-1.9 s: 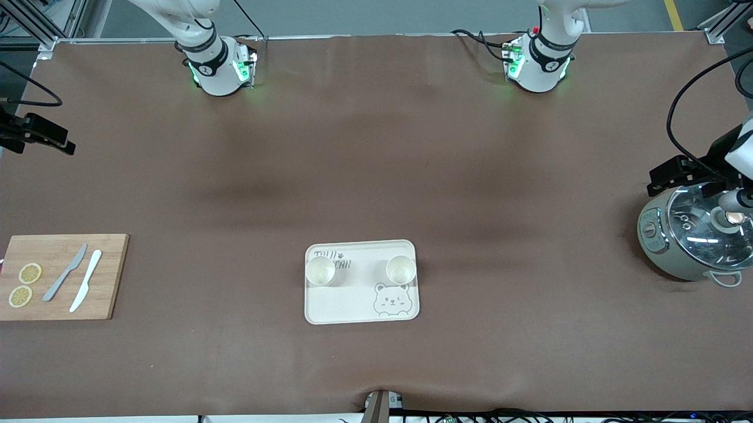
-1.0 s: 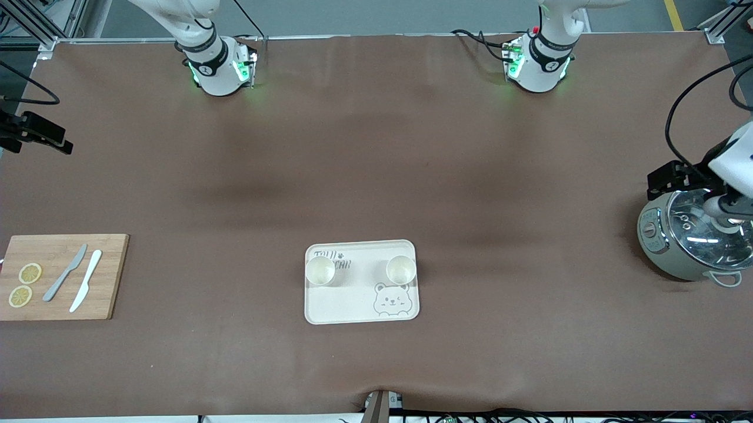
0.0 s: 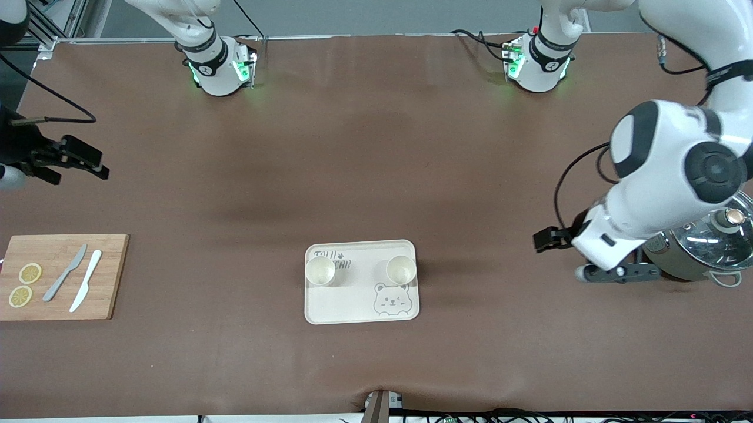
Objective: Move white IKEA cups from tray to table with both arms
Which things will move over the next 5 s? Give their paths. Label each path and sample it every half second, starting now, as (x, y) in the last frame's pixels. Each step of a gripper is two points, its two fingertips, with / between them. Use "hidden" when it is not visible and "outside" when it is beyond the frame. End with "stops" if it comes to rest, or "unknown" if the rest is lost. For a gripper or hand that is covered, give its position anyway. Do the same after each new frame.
white cup: (321, 271) (321, 271) (321, 271) (321, 271) (321, 271) (321, 271) (321, 271) (320, 270) (320, 271) (319, 272) (298, 275)
white cup: (400, 270) (400, 270) (400, 270) (400, 270) (400, 270) (400, 270) (400, 270) (404, 266) (422, 269) (462, 269) (518, 274)
robot's left gripper: (541, 248)/(582, 248) (478, 253)/(516, 251) (434, 259)/(470, 257) (411, 264)/(444, 262) (403, 268)/(435, 267) (402, 268)/(432, 266) (406, 267)/(419, 266) (411, 268)/(412, 268) (428, 272)/(429, 271) (476, 270)/(477, 270) (536, 277)/(537, 277)
robot's right gripper: (62, 180)/(106, 175) (161, 217)/(200, 219) (212, 247)/(248, 252) (250, 264)/(283, 271) (267, 266)/(299, 272) (284, 267)/(316, 271) (292, 269)/(323, 273) (297, 268)/(327, 273) (306, 272)/(317, 274) (311, 273)/(312, 273) (303, 273)/(304, 273)

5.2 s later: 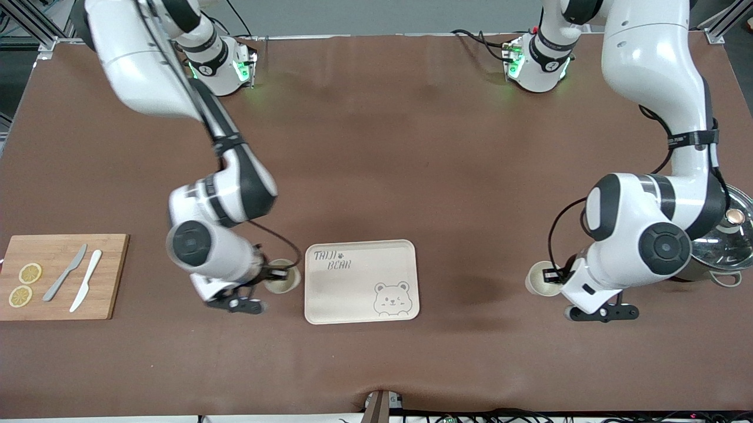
white cup: (282, 276) (192, 287) (155, 289) (172, 296) stops
white cup: (544, 278) (565, 278) (560, 280) (555, 278) stops
robot's left gripper: (557, 280)/(558, 280) (577, 279)/(578, 279) (571, 279)/(572, 279) (565, 278)/(566, 278) (558, 278)/(573, 277) (556, 283)/(590, 282) (577, 272)/(616, 272) (602, 239)/(644, 239) (625, 209)/(672, 208) (641, 185)/(690, 182) (642, 163)/(691, 161)
robot's right gripper: (271, 276)/(272, 277) (183, 289)/(184, 288) (148, 294)/(149, 294) (163, 302)/(164, 302) (169, 306)/(170, 306) (166, 307)/(174, 305) (149, 312)/(179, 303) (121, 287)/(156, 280) (50, 206)/(96, 202) (31, 151)/(81, 149) (29, 151)/(79, 150)

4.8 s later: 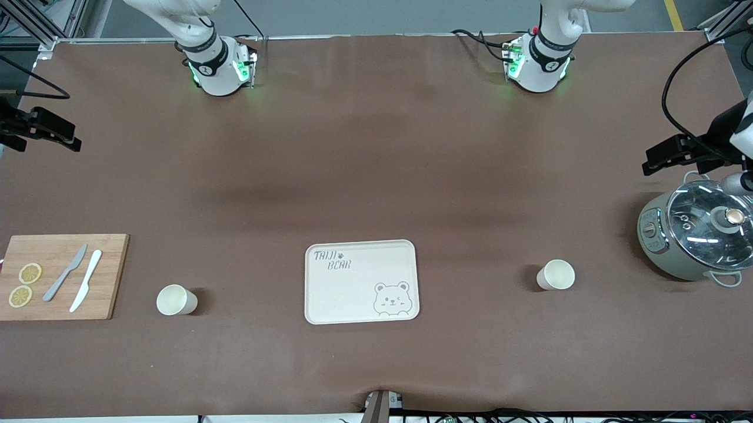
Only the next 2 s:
robot's left gripper: (645, 171)/(695, 169) (644, 156)/(695, 154) (641, 158)/(693, 156) (645, 164)/(698, 162) (646, 164)/(698, 163)

